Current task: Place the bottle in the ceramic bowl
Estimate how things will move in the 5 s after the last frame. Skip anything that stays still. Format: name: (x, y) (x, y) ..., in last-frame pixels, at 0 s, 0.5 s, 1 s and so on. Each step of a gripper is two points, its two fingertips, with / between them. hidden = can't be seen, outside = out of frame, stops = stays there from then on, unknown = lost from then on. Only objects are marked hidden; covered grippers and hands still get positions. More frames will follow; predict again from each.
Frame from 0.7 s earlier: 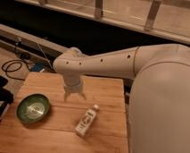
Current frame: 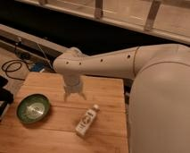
robot's right gripper: (67, 100)/(85, 98) (67, 100)/(85, 98) (67, 100)/(85, 98) (67, 100)/(85, 98) (79, 101)/(98, 102) (86, 105)/(105, 107) (86, 107)/(104, 110) (86, 109)/(104, 112) (81, 112)/(98, 115) (78, 115)/(95, 117) (82, 119)/(99, 120)

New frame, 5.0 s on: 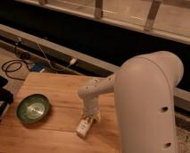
small white-labeled bottle: (87, 123) (84, 117) (82, 111) (61, 104) (60, 104) (49, 104) (36, 105) (23, 104) (24, 104) (27, 107) (35, 114)
robot's right gripper: (82, 119)/(99, 120) (86, 120)/(93, 120) (82, 110)/(84, 110) (62, 102)/(63, 102) (60, 102)/(62, 102) (56, 102)/(57, 101) (32, 101)/(33, 101) (20, 103)/(23, 101) (13, 108)/(29, 97) (9, 109)/(32, 95) (9, 109)/(32, 95)

